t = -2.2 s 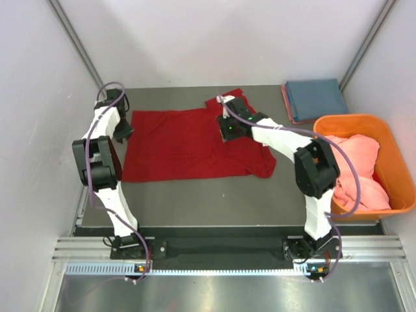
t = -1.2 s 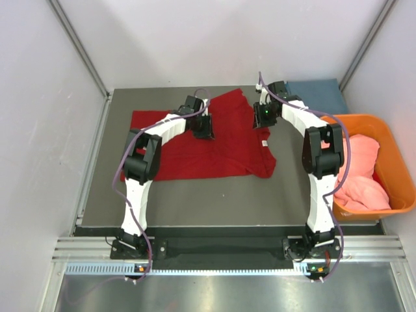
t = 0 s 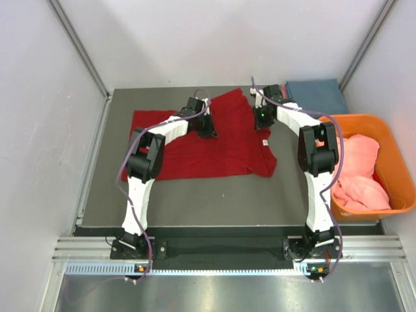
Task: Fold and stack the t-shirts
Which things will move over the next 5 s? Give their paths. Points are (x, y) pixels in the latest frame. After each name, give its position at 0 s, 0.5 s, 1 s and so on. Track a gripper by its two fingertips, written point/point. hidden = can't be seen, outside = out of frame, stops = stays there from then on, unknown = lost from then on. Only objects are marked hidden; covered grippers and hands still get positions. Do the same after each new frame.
robot's left gripper: (217, 137)/(217, 137) (217, 137)/(217, 137) (215, 134)/(215, 134) (215, 128)/(219, 128) (218, 132)/(220, 132) (219, 133)/(219, 133) (217, 126)/(217, 126) (212, 129)/(212, 129) (207, 128)/(207, 128) (205, 128)/(205, 128) (202, 129)/(202, 129)
robot's right gripper: (255, 130)/(255, 130) (255, 124)/(255, 124) (255, 123)/(255, 123) (254, 122)/(254, 122) (254, 122)/(254, 122) (254, 122)/(254, 122) (254, 121)/(254, 121) (252, 118)/(252, 118) (249, 119)/(249, 119) (248, 115)/(248, 115) (246, 114)/(246, 114)

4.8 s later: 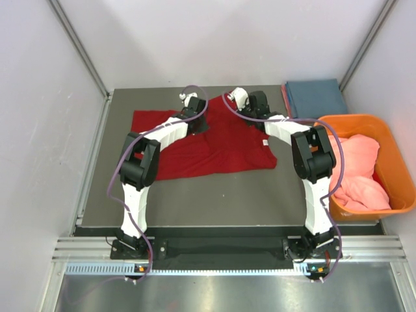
robot's left gripper: (203, 129)/(203, 129) (202, 123)/(202, 123) (188, 130)/(192, 129) (158, 148)/(162, 146) (138, 168)/(142, 166) (133, 167)/(136, 165) (129, 167)/(132, 165) (131, 149)/(135, 146) (143, 149)/(146, 147) (135, 146)/(140, 142) (135, 125)/(141, 121)
robot's right gripper: (246, 116)/(246, 116) (248, 113)/(248, 113) (256, 122)/(262, 120) (263, 155)/(269, 154) (271, 162)/(275, 161) (275, 165)/(275, 165) (279, 174)/(279, 174) (278, 167)/(281, 166) (268, 165)/(269, 165) (270, 161)/(274, 160) (245, 98)/(254, 97)

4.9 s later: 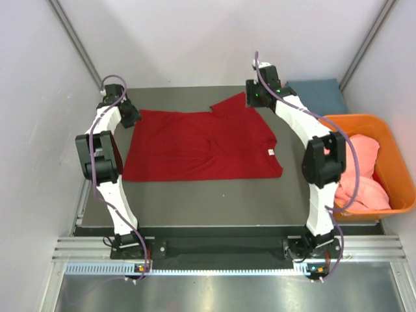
robot's left gripper: (134, 125)/(140, 120) (136, 119)/(142, 115) (142, 115)/(145, 113) (144, 113)/(144, 113) (141, 113)/(141, 113) (138, 113)/(142, 111) (143, 111)/(143, 111) (143, 111)/(143, 111) (140, 110)/(140, 110) (139, 107)/(139, 107) (139, 112)/(139, 112)
robot's right gripper: (248, 103)/(257, 103) (248, 95)/(257, 96) (245, 99)/(251, 101) (247, 100)/(247, 100) (249, 100)/(249, 100) (246, 100)/(250, 101) (246, 101)/(248, 102) (249, 104)/(249, 104) (255, 94)/(255, 94) (256, 98)/(256, 98) (258, 103)/(258, 103)

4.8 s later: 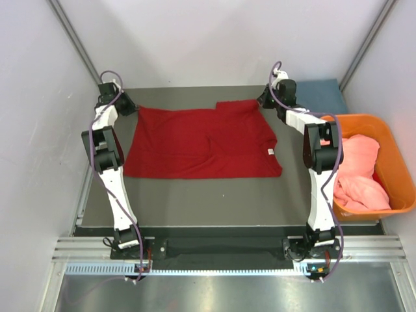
red t-shirt: (204, 141) (204, 142) (204, 142) (204, 142) (204, 141) (203, 140) (203, 139) (202, 143) (202, 149) (203, 152) (203, 153)
robot's left gripper: (138, 109)/(138, 109) (139, 116)/(139, 116) (140, 116)/(140, 116) (140, 115)/(140, 115) (138, 109)/(138, 109) (136, 104)/(136, 104) (137, 111)/(137, 111) (132, 113)/(132, 113) (133, 128)/(133, 128) (132, 136)/(132, 136) (132, 139)/(132, 139)
robot's right gripper: (258, 100)/(258, 100) (258, 113)/(263, 114) (257, 96)/(264, 98) (255, 102)/(259, 103) (256, 96)/(256, 96) (257, 87)/(257, 87) (260, 89)/(260, 89) (268, 100)/(268, 100) (273, 119)/(273, 119) (272, 131)/(272, 131) (267, 143)/(267, 143)

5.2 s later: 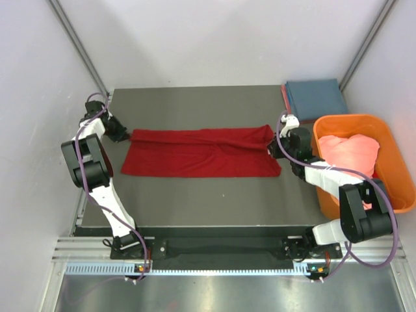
robot's left gripper: (131, 137)/(131, 137) (125, 140)/(127, 138) (133, 132)/(135, 130) (157, 134)/(159, 132) (147, 142)/(149, 141) (139, 145)/(140, 144) (129, 148)/(131, 147) (131, 136)/(134, 134) (136, 136)/(136, 136) (134, 130)/(134, 130) (126, 138)/(130, 136)
robot's right gripper: (269, 146)/(269, 146) (266, 155)/(269, 155) (255, 145)/(258, 145) (221, 136)/(223, 135) (213, 142)/(215, 141) (213, 149)/(215, 149) (213, 148)/(215, 148) (214, 146)/(217, 145) stops

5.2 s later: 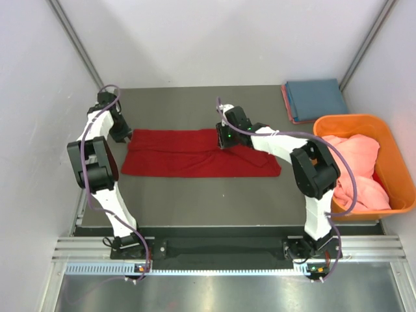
robot's left gripper: (125, 142)/(130, 140) (131, 145)/(135, 143) (134, 148)/(137, 145) (131, 148)/(134, 145) (131, 151)/(134, 149) (127, 152)/(130, 149) stops
robot's right gripper: (219, 144)/(224, 142) (258, 142)/(264, 141) (259, 157)/(265, 155) (261, 157)/(262, 156) (262, 154)/(262, 153) (261, 154)/(262, 153) (257, 153)/(259, 152) (259, 153)/(262, 152) (253, 147)/(257, 145) (249, 149)/(253, 147) (250, 148)/(250, 148)

